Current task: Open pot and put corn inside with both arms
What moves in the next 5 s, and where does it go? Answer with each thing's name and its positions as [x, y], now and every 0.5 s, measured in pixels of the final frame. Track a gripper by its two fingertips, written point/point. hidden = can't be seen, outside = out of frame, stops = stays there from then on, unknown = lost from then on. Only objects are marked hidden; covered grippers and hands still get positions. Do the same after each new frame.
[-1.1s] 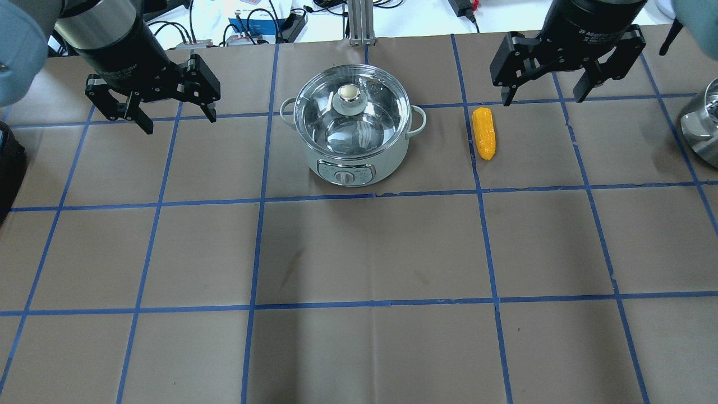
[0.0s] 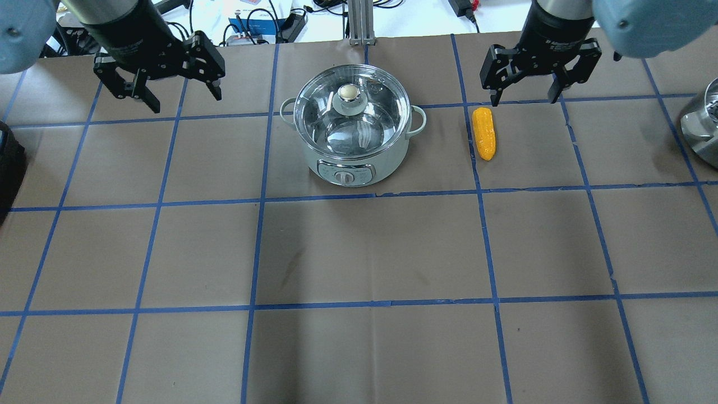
glass pot lid: [352, 110] [352, 110] [352, 110] [352, 110] [347, 105] [341, 99] [247, 95] [210, 130] [210, 146] [212, 155] [214, 156]
yellow corn cob: [484, 132] [484, 132] [484, 132] [484, 132] [489, 122] [495, 112] [402, 96] [353, 116] [355, 128] stops
robot's left gripper: [163, 112]/[219, 100] [256, 77]/[305, 66] [314, 88]/[357, 76] [328, 97]/[369, 85] [337, 98]/[362, 91] [327, 83]/[350, 76] [227, 80]/[250, 74] [195, 116]/[216, 113] [195, 134]/[214, 131] [198, 142]/[217, 139] [181, 127]/[220, 121]
robot's right gripper: [496, 103]/[548, 100] [466, 119]/[505, 116] [464, 129]/[497, 125] [470, 131]/[498, 129] [481, 123]/[497, 122] [483, 108]/[500, 106] [388, 88]/[405, 87] [346, 109]/[362, 108] [348, 126]/[364, 125] [343, 98]/[386, 96] [413, 87]/[474, 85]

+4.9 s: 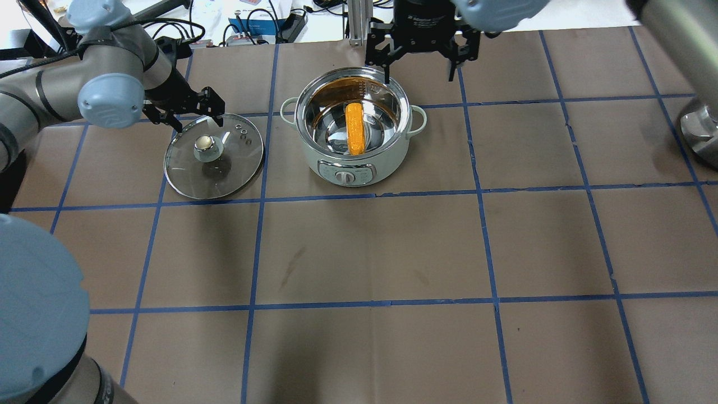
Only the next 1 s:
robot's left gripper: [185, 130]/[220, 124] [175, 122]/[223, 114] [163, 133]/[218, 128]
robot's right gripper: [393, 80]/[450, 79] [469, 124]/[533, 125] [478, 119]/[544, 113]

